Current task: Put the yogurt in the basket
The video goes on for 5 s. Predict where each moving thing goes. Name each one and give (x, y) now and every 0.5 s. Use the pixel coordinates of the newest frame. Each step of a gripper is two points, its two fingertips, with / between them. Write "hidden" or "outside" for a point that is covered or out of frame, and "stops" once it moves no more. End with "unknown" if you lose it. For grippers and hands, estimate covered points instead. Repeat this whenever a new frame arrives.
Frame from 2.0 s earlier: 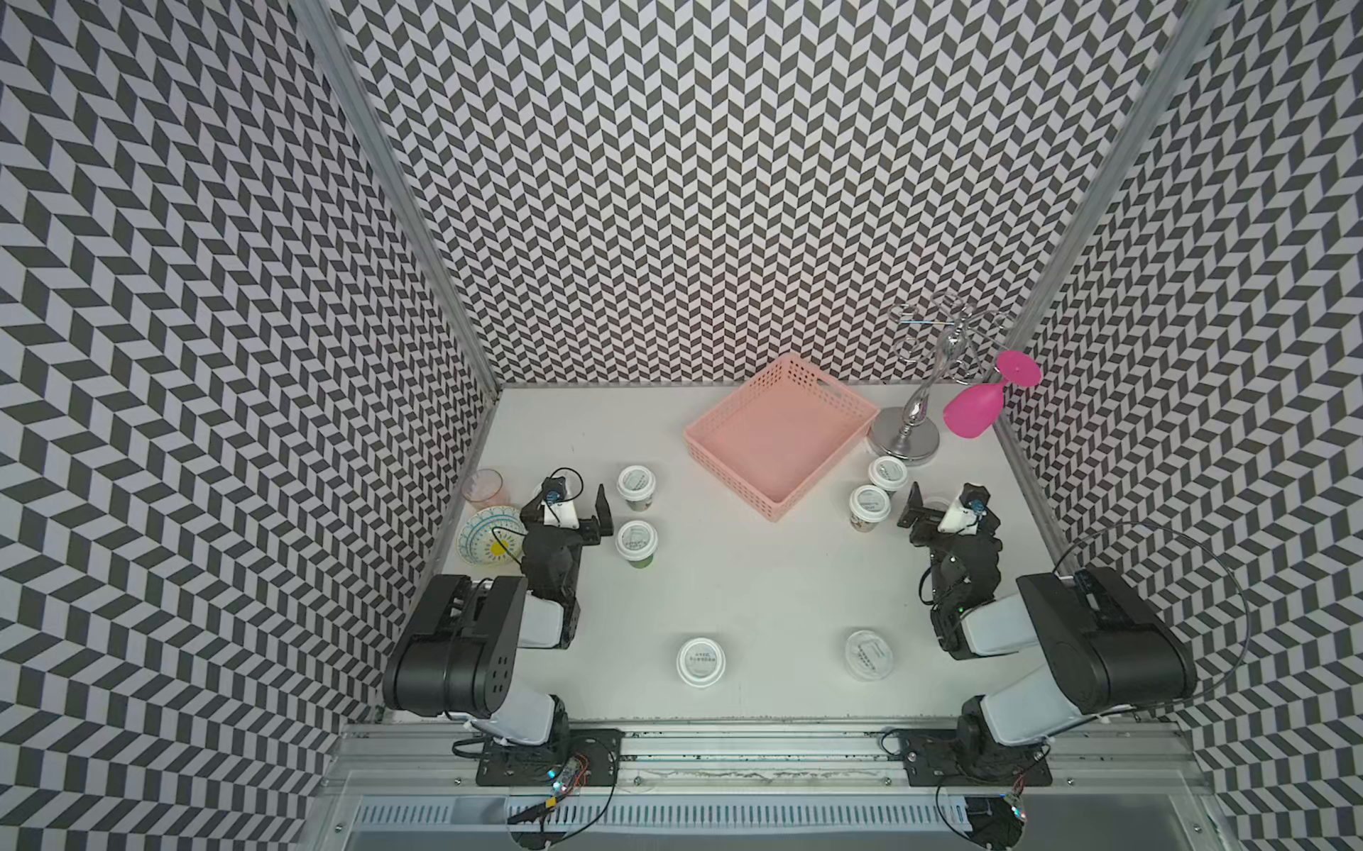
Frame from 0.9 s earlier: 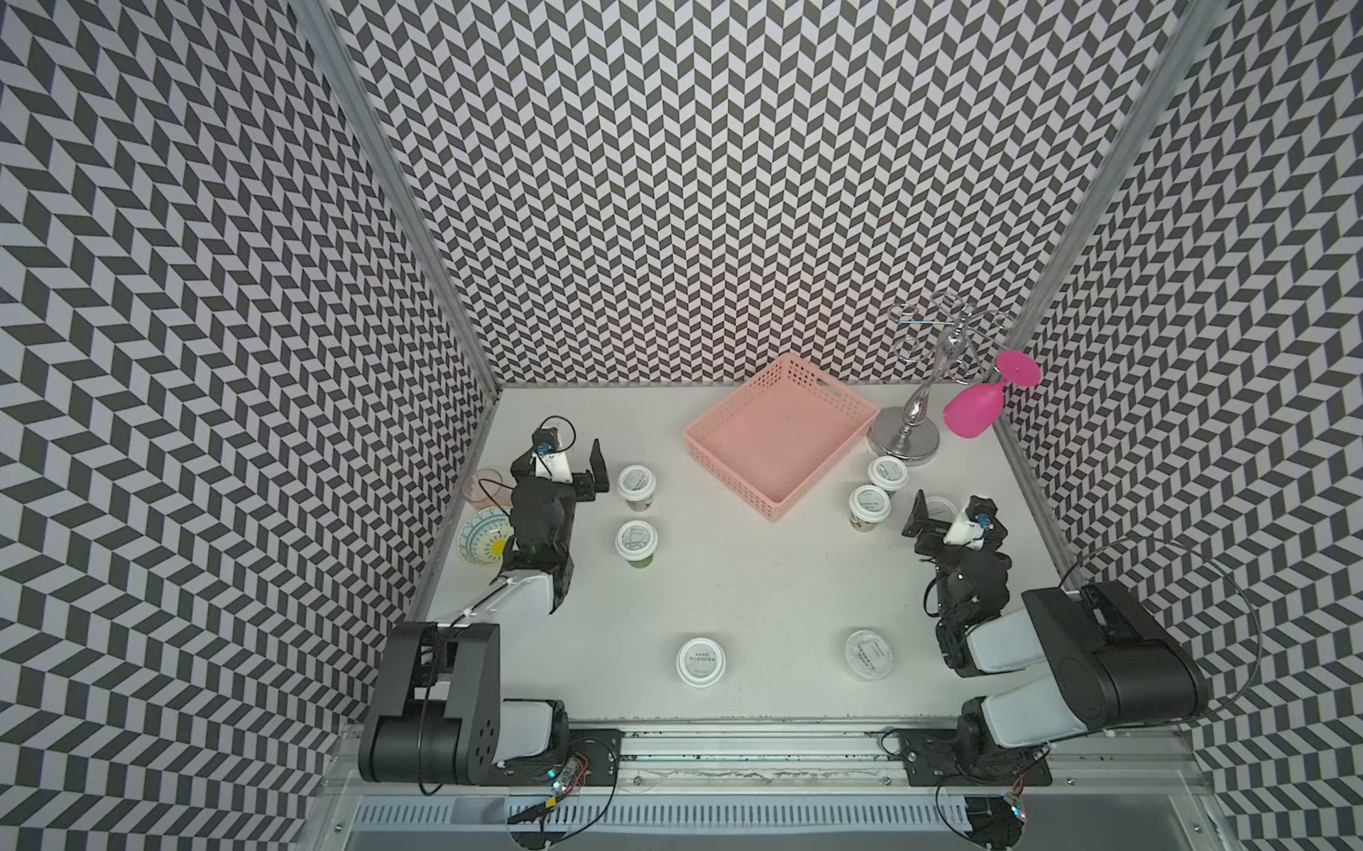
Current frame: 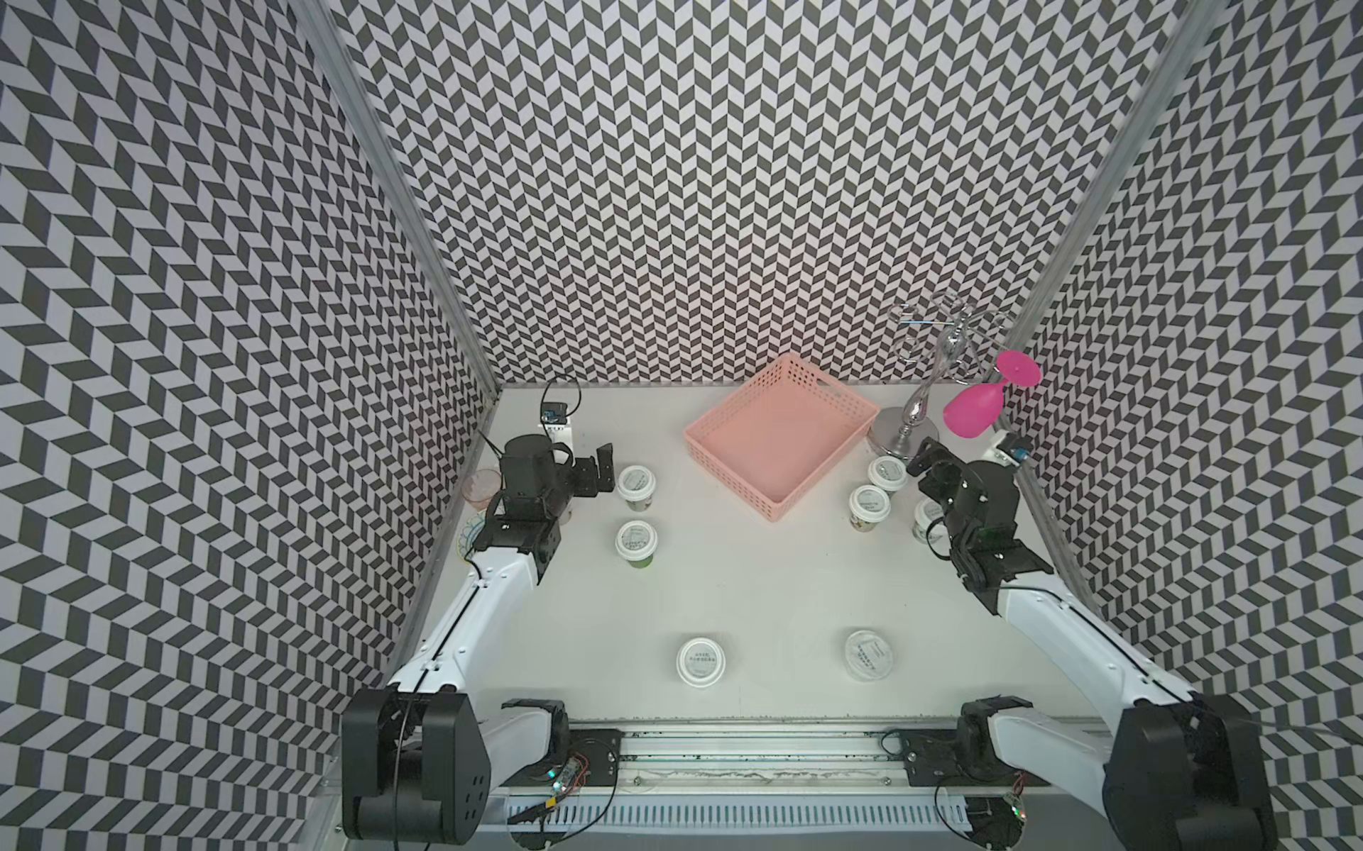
pink plastic basket: (779, 434) (779, 434) (779, 434) (779, 434) (778, 434) (772, 448) (771, 468) (768, 493) (765, 506) stops
robot's left gripper: (555, 446)/(610, 447) (557, 448)/(612, 450) (555, 445)/(611, 447) (558, 445)/(613, 448) (559, 445)/(614, 448) (560, 445)/(615, 448) (561, 445)/(616, 449) (561, 447)/(615, 451) (563, 431)/(617, 442) (576, 433)/(629, 447) (587, 448)/(639, 461)
robot's right gripper: (922, 440)/(966, 470) (841, 412)/(885, 441) (813, 410)/(850, 434) (810, 429)/(841, 449) (820, 444)/(833, 452) (829, 456)/(832, 457) (832, 461)/(835, 462) (825, 480)/(828, 480) (823, 494)/(826, 494) (813, 492)/(823, 493) (818, 481)/(841, 485)

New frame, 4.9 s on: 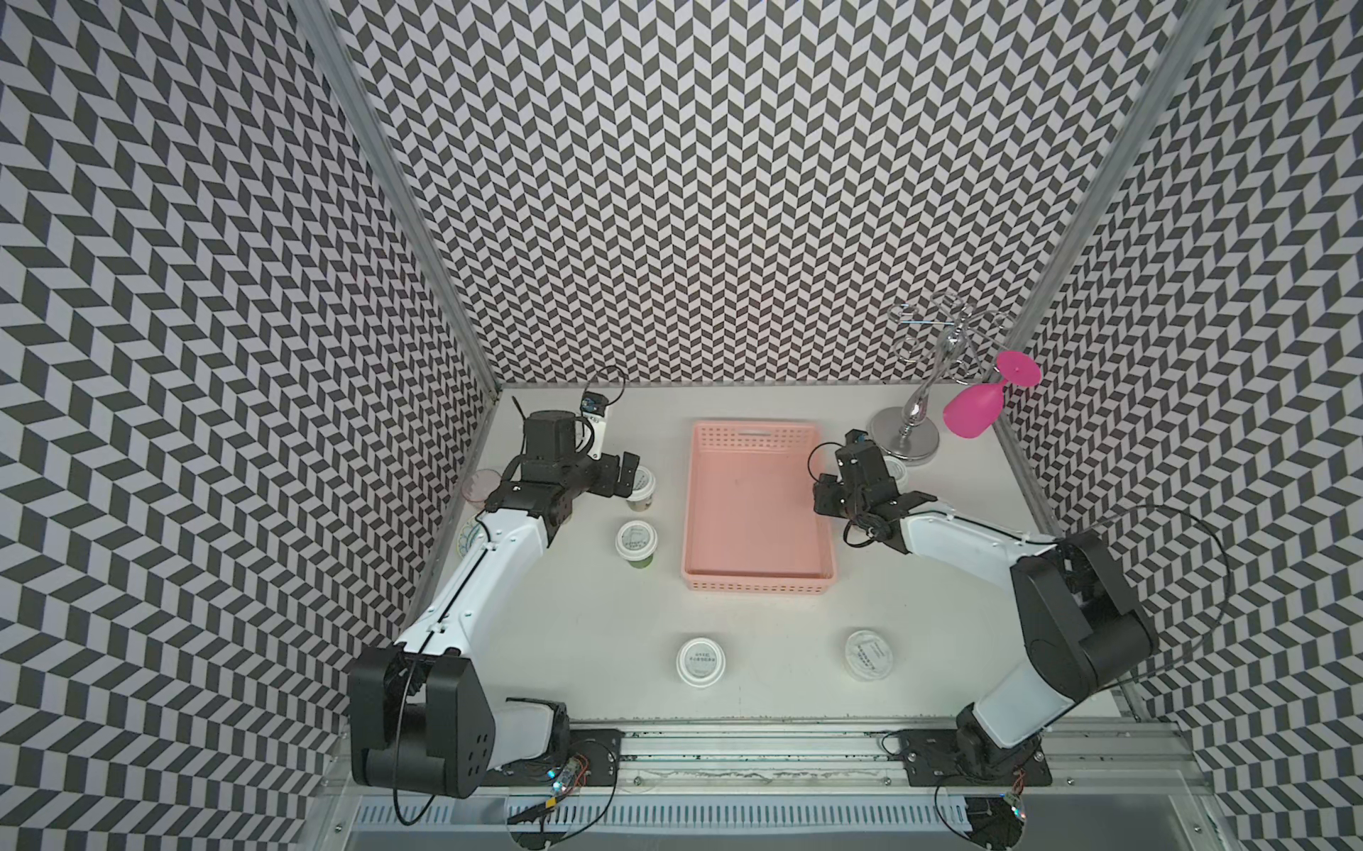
robot's left gripper: (587, 447)/(638, 460) (589, 451)/(640, 461) (598, 463)/(647, 471) (611, 474)/(659, 484) (613, 479)/(659, 487) (617, 479)/(659, 486) (616, 480)/(660, 486) (618, 480)/(658, 486) (619, 480)/(657, 486) (619, 480)/(657, 486) (618, 459)/(656, 464)
robot's right gripper: (814, 486)/(834, 489) (841, 471)/(882, 475) (876, 475)/(934, 477) stops

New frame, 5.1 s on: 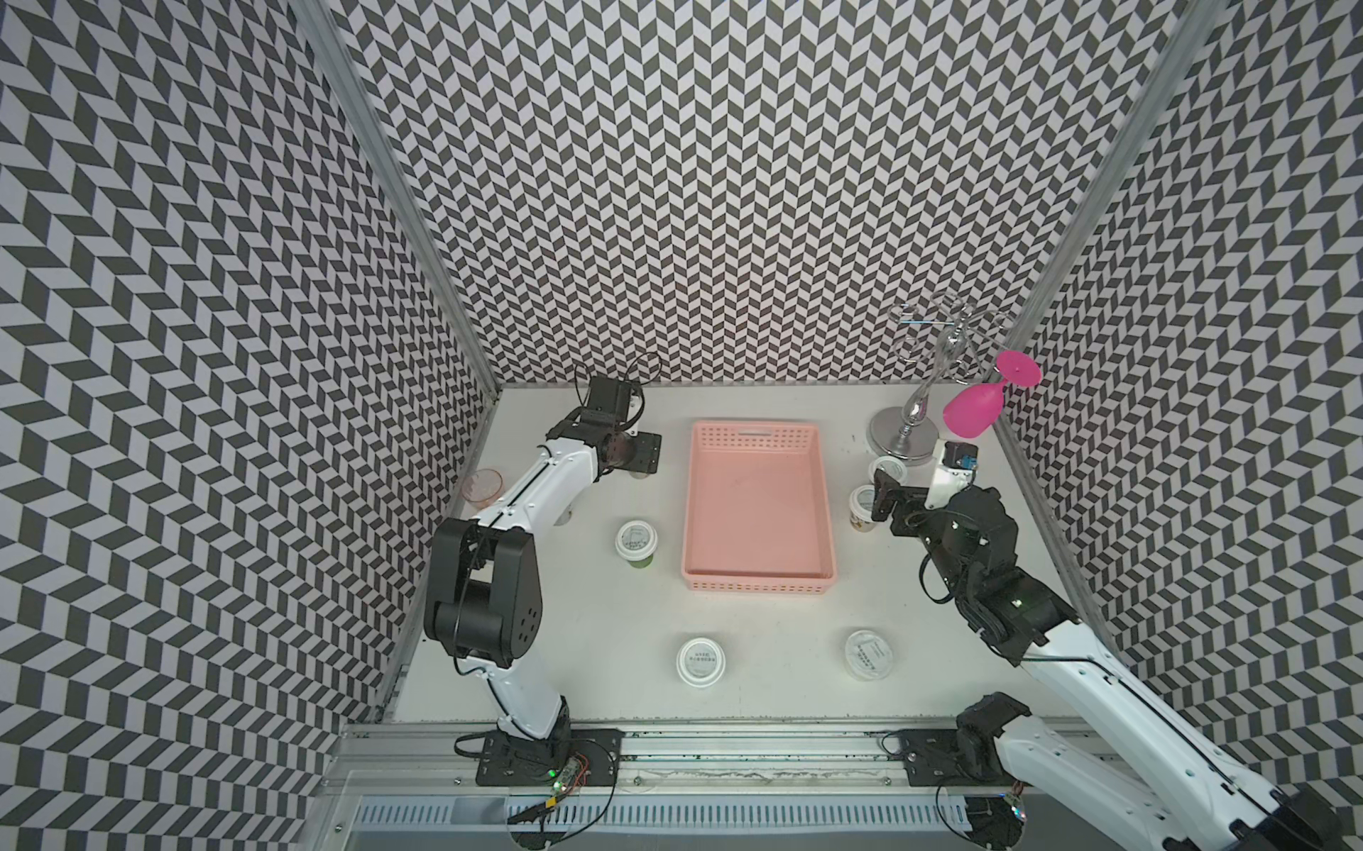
white-lidded yogurt cup: (637, 457) (662, 415) (718, 430) (722, 447) (721, 456) stops
robot's left gripper: (619, 448)/(657, 454) (648, 400)/(686, 407) (701, 416)/(737, 427) (708, 439)/(742, 451) (707, 449)/(741, 461) (704, 449)/(743, 463) (701, 424)/(746, 441) (676, 425)/(725, 444) (624, 434)/(677, 449) (591, 445)/(643, 455) (583, 439)/(636, 448)
robot's right gripper: (876, 472)/(935, 475) (876, 472)/(935, 475) (875, 473)/(934, 475) (875, 473)/(934, 475) (875, 473)/(934, 475) (875, 473)/(934, 475) (875, 473)/(934, 475) (867, 481)/(925, 484) (858, 480)/(915, 485) (852, 482)/(906, 488) (845, 482)/(895, 488)

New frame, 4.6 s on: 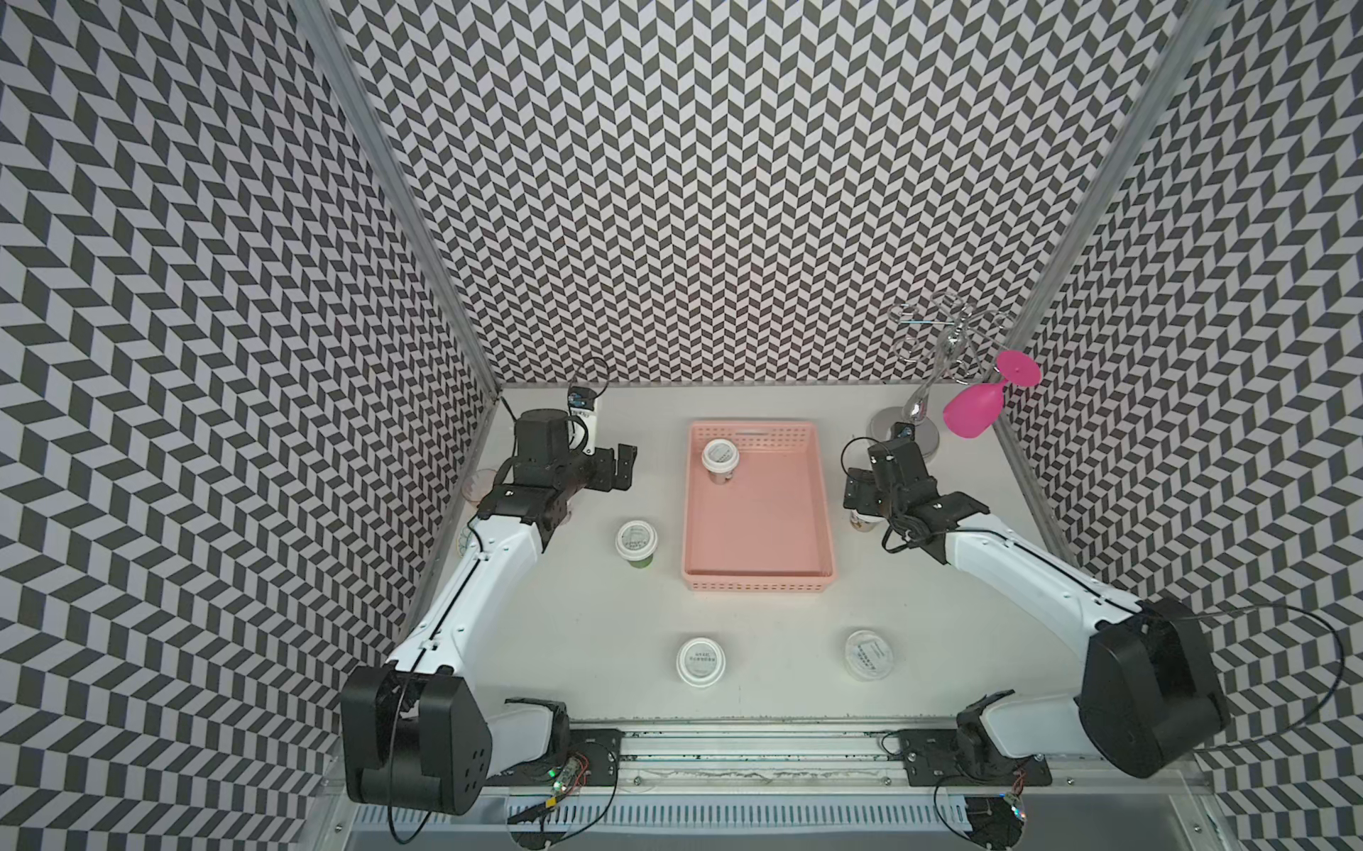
white-lidded yogurt cup: (867, 506) (867, 506) (867, 506) (867, 506) (867, 506) (867, 506) (867, 506) (860, 495) (850, 476) (820, 452) (785, 454)
robot's right gripper: (854, 480)/(907, 487) (843, 488)/(893, 493) (843, 493)/(894, 498) (845, 500)/(894, 505) (845, 502)/(891, 507) (847, 504)/(889, 508) (848, 504)/(888, 508) (847, 500)/(889, 505) (832, 475)/(874, 477) (804, 441)/(847, 441) (766, 450)/(805, 446)

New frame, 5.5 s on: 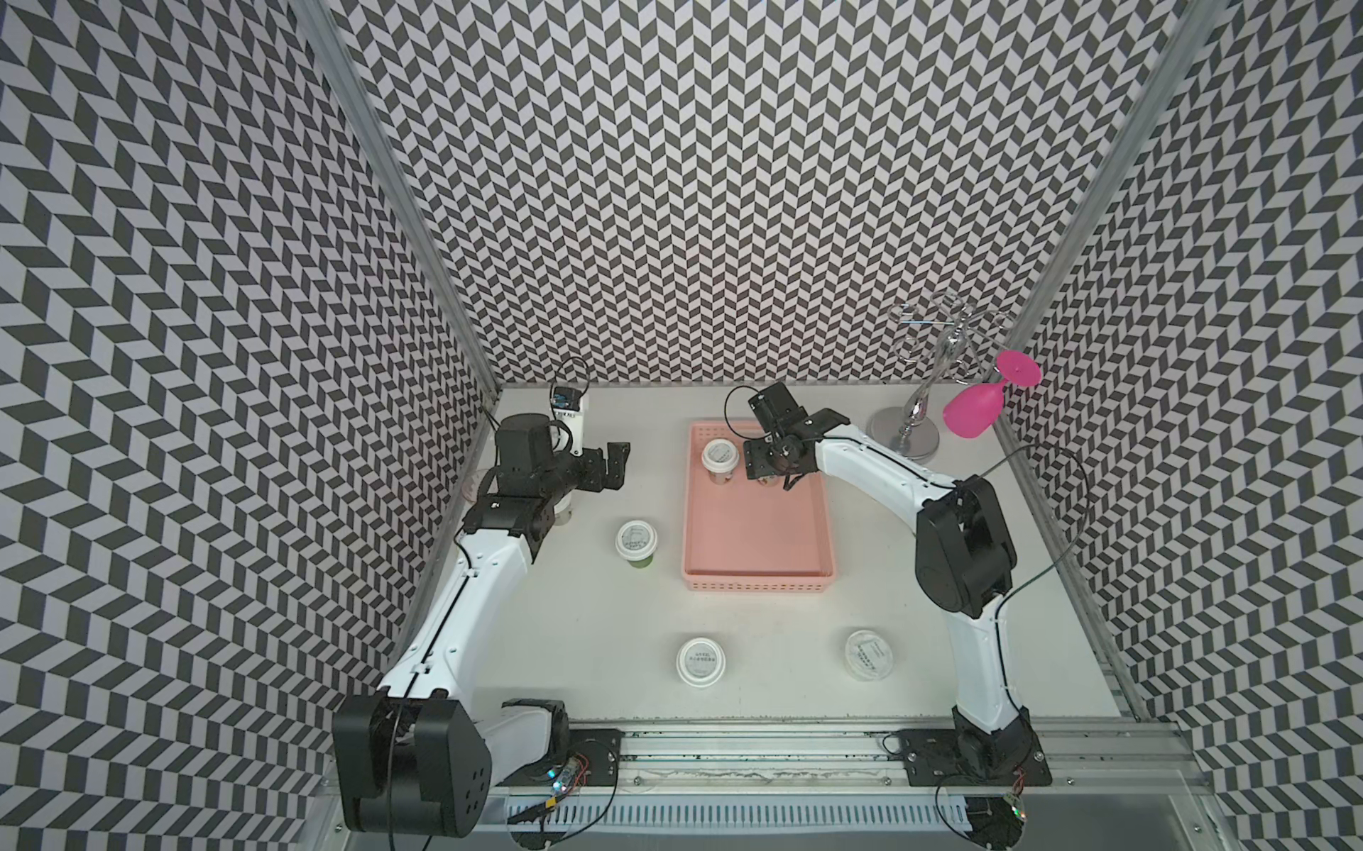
robot's left gripper: (575, 440)/(628, 447) (573, 440)/(627, 446) (574, 441)/(627, 448) (576, 441)/(628, 448) (587, 440)/(637, 455) (595, 444)/(643, 464) (603, 457)/(648, 484) (617, 485)/(658, 517) (610, 513)/(653, 541) (615, 526)/(658, 550) (617, 534)/(658, 555)
robot's right gripper: (751, 463)/(788, 458) (742, 456)/(778, 452) (742, 463)/(781, 458) (749, 465)/(792, 459) (773, 463)/(822, 457) (807, 476)/(862, 469) (836, 482)/(894, 477) (852, 471)/(913, 469) stops

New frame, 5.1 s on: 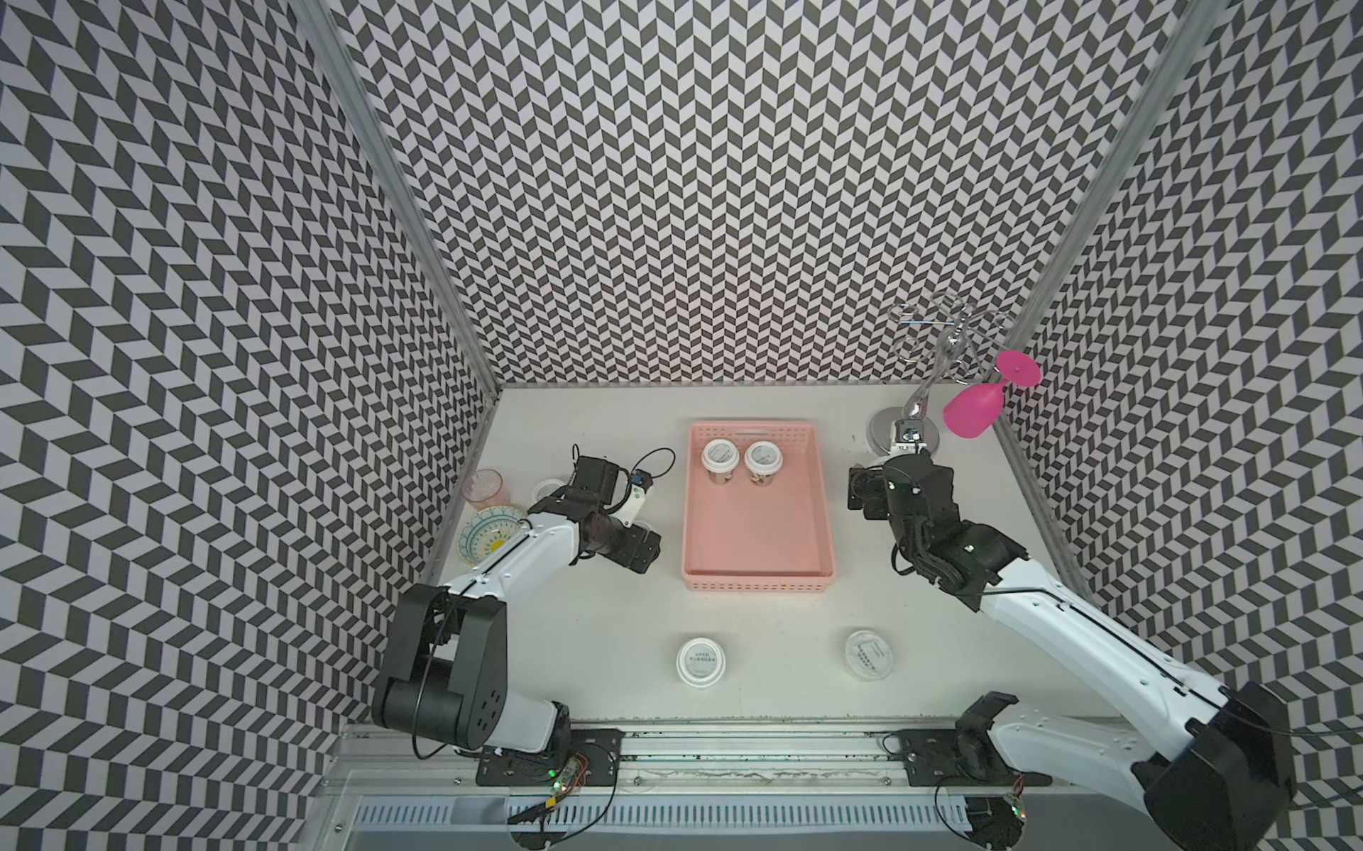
green yogurt cup with white lid: (637, 543) (637, 543) (637, 543) (635, 533) (650, 499) (673, 466) (702, 478) (720, 488) stops
robot's left gripper: (617, 534)/(658, 555) (621, 535)/(656, 553) (622, 536)/(655, 552) (622, 526)/(654, 542) (624, 482)/(656, 498) (662, 453)/(692, 470) (712, 464)/(738, 483) (710, 477)/(735, 495) stops

